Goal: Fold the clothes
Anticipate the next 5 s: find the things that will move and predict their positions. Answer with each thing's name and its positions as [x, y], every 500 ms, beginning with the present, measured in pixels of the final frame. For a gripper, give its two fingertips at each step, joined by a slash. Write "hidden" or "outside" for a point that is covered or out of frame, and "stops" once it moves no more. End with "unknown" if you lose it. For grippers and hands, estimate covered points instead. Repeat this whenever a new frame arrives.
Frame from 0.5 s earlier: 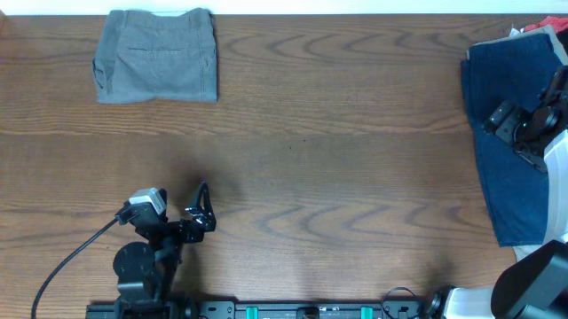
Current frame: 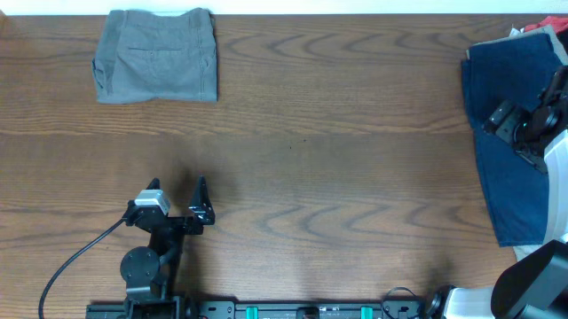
left gripper: [156, 178]/[201, 175] [152, 179]/[198, 175] [148, 180]/[194, 175] stops
right gripper: [562, 67]/[566, 71] [562, 67]/[566, 71] [562, 67]/[566, 71] [562, 67]/[566, 71] [564, 67]/[566, 71] outside [504, 164]/[566, 186] [476, 179]/[541, 189] [445, 182]/[505, 183] [414, 181]/[466, 174] [405, 178]/[455, 174]

